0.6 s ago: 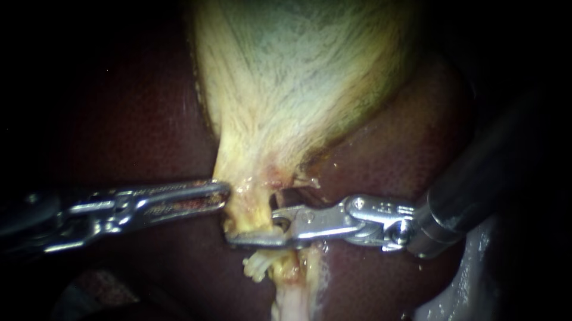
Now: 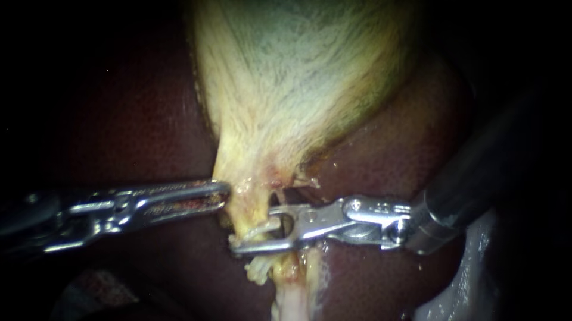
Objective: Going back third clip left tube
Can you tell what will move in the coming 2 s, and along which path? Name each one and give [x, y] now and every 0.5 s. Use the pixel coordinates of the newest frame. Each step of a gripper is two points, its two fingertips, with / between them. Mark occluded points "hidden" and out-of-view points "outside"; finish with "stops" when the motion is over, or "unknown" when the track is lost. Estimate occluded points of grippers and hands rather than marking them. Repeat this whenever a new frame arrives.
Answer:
white surgical clip: [255, 232] [255, 230] [254, 229] [258, 227] [271, 224]
left gripper: [230, 186]/[225, 202] [229, 187]/[225, 202] [228, 187]/[223, 202] [232, 185]/[227, 200] [253, 184]/[249, 197]
right gripper: [240, 217]/[231, 251] [263, 212]/[256, 258] [302, 196]/[302, 248] [327, 182]/[331, 237] [331, 179]/[335, 235]

